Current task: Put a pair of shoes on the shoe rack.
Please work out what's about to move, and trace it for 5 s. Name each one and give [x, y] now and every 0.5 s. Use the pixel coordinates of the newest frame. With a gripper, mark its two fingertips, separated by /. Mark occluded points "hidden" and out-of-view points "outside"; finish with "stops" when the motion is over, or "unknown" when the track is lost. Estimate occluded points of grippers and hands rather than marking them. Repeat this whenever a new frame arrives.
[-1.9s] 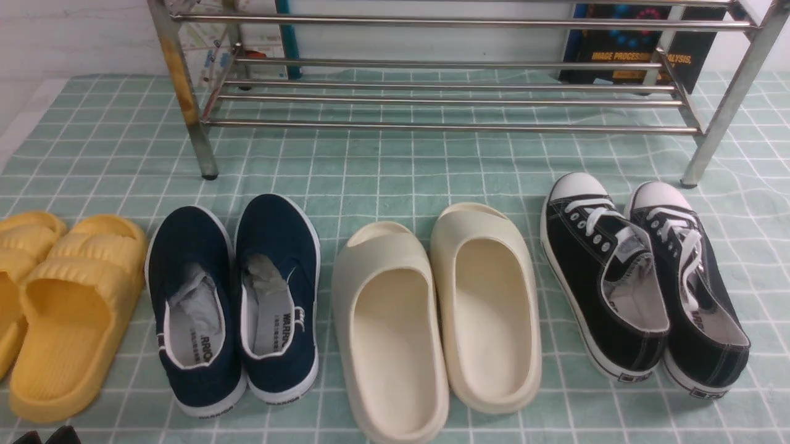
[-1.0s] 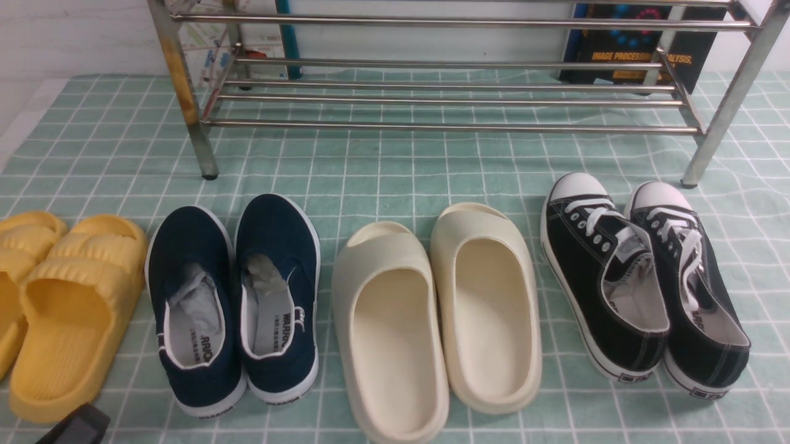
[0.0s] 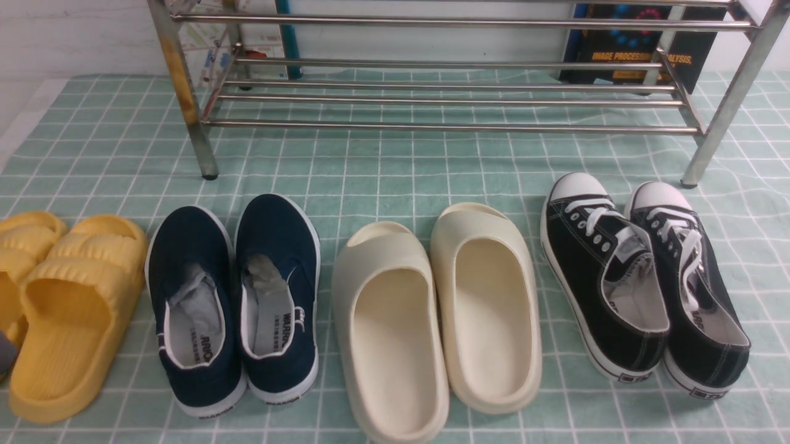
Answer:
navy slip-on shoe: [195, 310] [195, 310] [195, 310] [195, 310] [195, 310] [206, 278] [256, 166] [276, 112] [288, 97] stops
robot's left gripper: outside [8, 358]/[8, 358] [149, 346]/[195, 337] [140, 345]/[193, 327] [160, 352]/[191, 342] [168, 313]/[171, 312] [225, 181]/[228, 180] [257, 122]/[260, 122] [274, 110]/[276, 110] [274, 101]/[279, 100] [264, 83]/[288, 79]

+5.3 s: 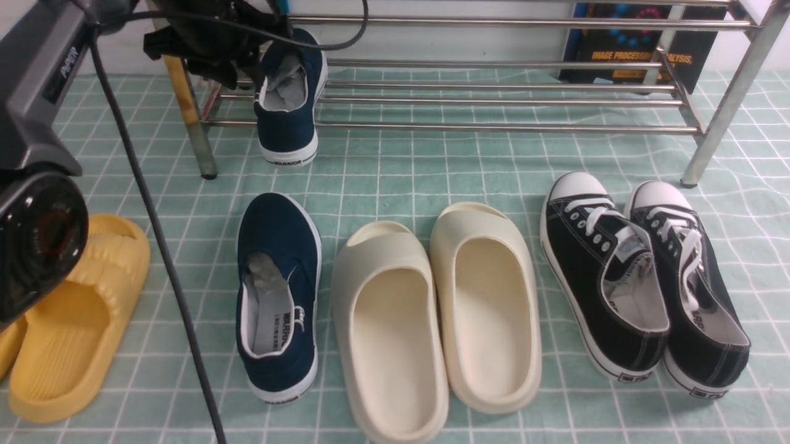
navy slip-on shoe: [290, 96] [290, 96] [290, 96] [287, 83] stops
navy slip-on shoe: [278, 297] [278, 297] [278, 297] [278, 297] [278, 297] [278, 297] [278, 297] [278, 297] [278, 297] [279, 296] [298, 232]
robot's left gripper: [249, 75]/[272, 72] [280, 37]/[280, 37] [291, 173]/[291, 173] [293, 135]/[293, 135] [276, 128]/[276, 128] [264, 140]/[288, 138] [221, 48]/[263, 43] [183, 297]/[220, 292] [220, 310]/[250, 303] [250, 335]/[269, 332] [262, 261]/[263, 261]

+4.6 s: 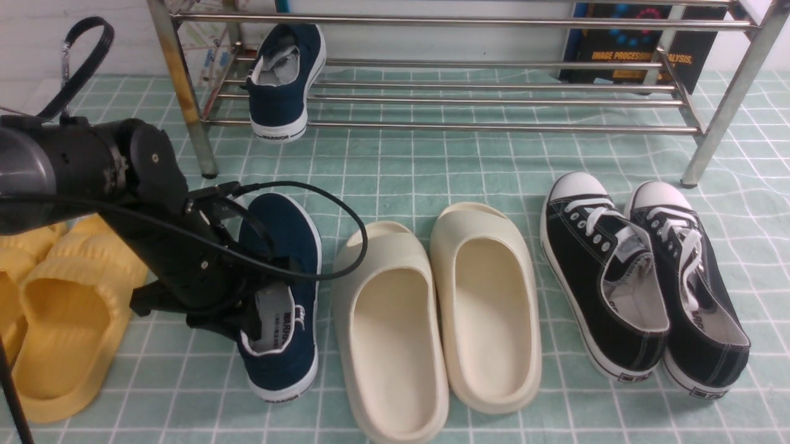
navy slip-on shoe: [279, 296] [302, 216] [347, 143] [357, 105] [349, 84] [348, 92] [348, 92] [348, 92] [351, 87] [354, 78] [354, 78]
robot's left gripper: [253, 334]/[264, 332] [272, 236]/[273, 235] [328, 166]/[330, 166] [347, 121]/[348, 121] [338, 103]/[341, 103] [332, 92]/[352, 86] [301, 60]/[319, 57] [338, 109]/[338, 109] [345, 160]/[345, 160] [356, 129]/[356, 129] [339, 113]/[350, 112]

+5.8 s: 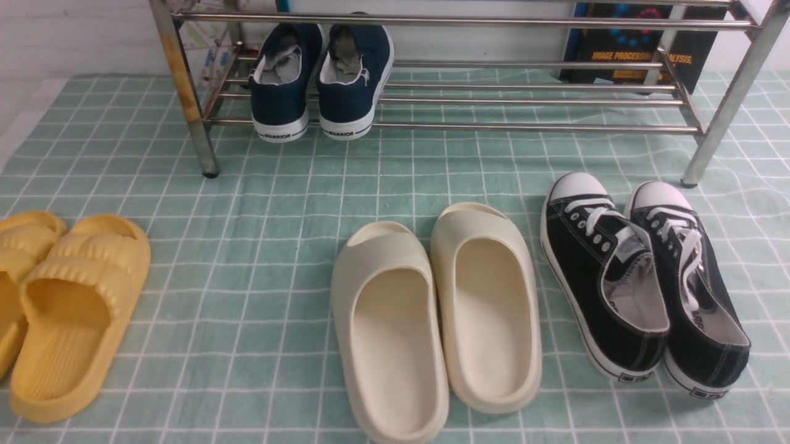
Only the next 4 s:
robot's left gripper: outside outside outside outside [10, 407]/[10, 407] outside stops

